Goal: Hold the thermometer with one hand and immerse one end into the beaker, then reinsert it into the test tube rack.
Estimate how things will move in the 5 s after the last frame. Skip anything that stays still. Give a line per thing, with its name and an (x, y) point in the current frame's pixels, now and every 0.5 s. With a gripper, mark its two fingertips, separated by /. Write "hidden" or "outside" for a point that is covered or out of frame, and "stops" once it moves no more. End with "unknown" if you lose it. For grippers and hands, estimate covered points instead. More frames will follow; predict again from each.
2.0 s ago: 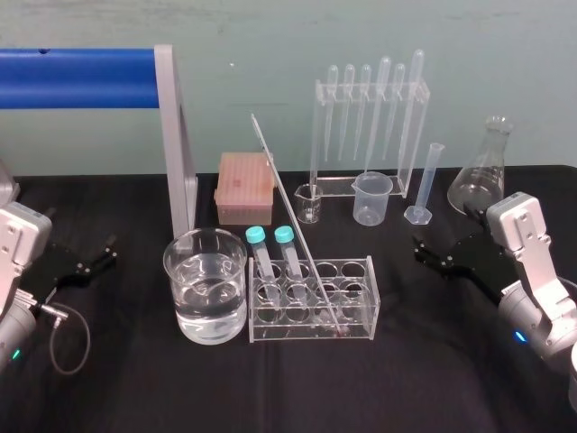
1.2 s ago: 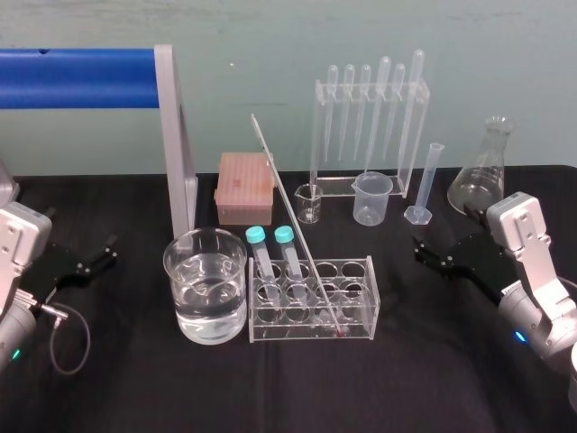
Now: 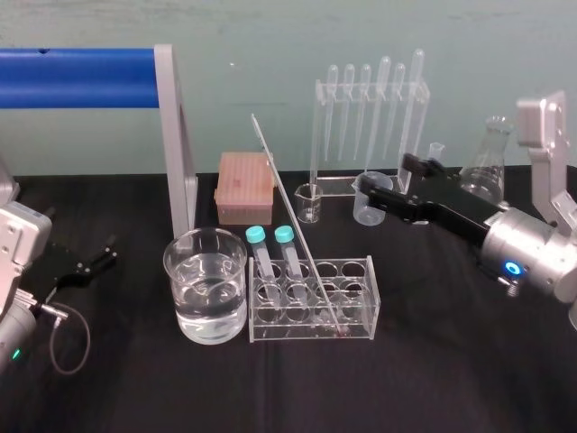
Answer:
glass thermometer: (298, 226) (298, 226) (298, 226) (298, 226) (298, 226) (297, 213) (297, 190) (297, 168) (258, 100) (210, 122) (198, 174)
robot's right gripper: (361, 177)/(401, 158) (279, 187)/(314, 162) (248, 188)/(285, 162) (248, 193)/(284, 165) (254, 186)/(277, 169) (266, 180)/(272, 176) (268, 179)/(271, 176) (281, 117)/(284, 115) outside (187, 88)/(190, 85) (183, 135)/(185, 132)

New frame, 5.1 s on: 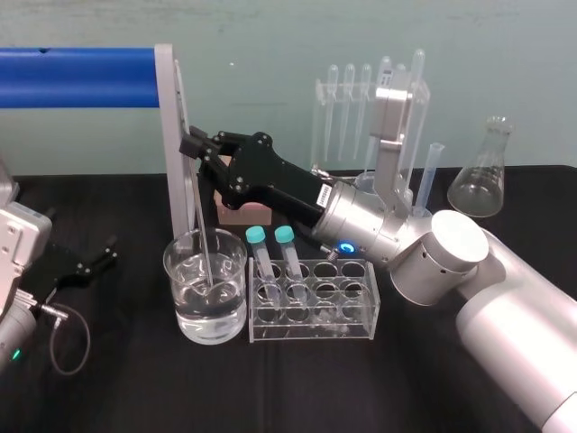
glass thermometer: (196, 184) (193, 201) (194, 208) (195, 211) (197, 213) (196, 216) (196, 218) stops
robot's right gripper: (182, 136)/(185, 133) (178, 153)/(180, 150) (178, 160)/(180, 157) (180, 162)/(182, 159) (180, 166)/(182, 163) (179, 169)/(181, 166) (179, 171)/(181, 168) stops

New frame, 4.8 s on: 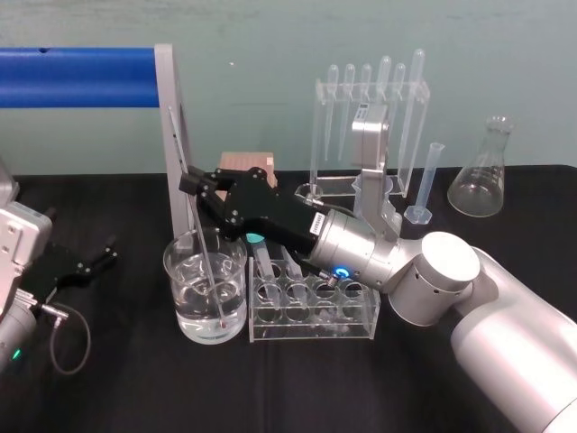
glass thermometer: (197, 222) (197, 222) (198, 222) (197, 222) (197, 225) (198, 224) (198, 224) (260, 152) (322, 81) (328, 127) (332, 168)
robot's right gripper: (181, 175)/(183, 172) (180, 175)/(183, 172) (181, 175)/(183, 172) (180, 176)/(183, 173) (180, 178)/(182, 175) (181, 177)/(184, 174) (181, 177)/(183, 174) (198, 63)/(200, 60) (322, 10)/(325, 7) (338, 99)/(341, 96) (326, 118)/(329, 115)

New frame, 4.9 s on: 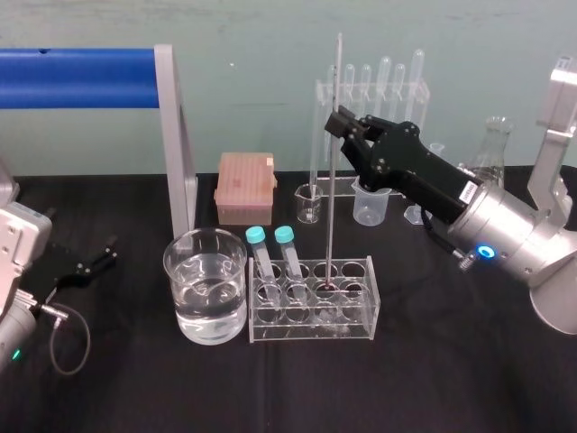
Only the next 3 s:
glass thermometer: (334, 163) (326, 188) (318, 212) (315, 222) (315, 223) (298, 226) (297, 226)
robot's right gripper: (330, 114)/(333, 112) (316, 136)/(318, 134) (306, 168)/(308, 165) (303, 179)/(305, 176) (300, 179)/(305, 173) (290, 185)/(310, 163) (334, 143)/(377, 118)

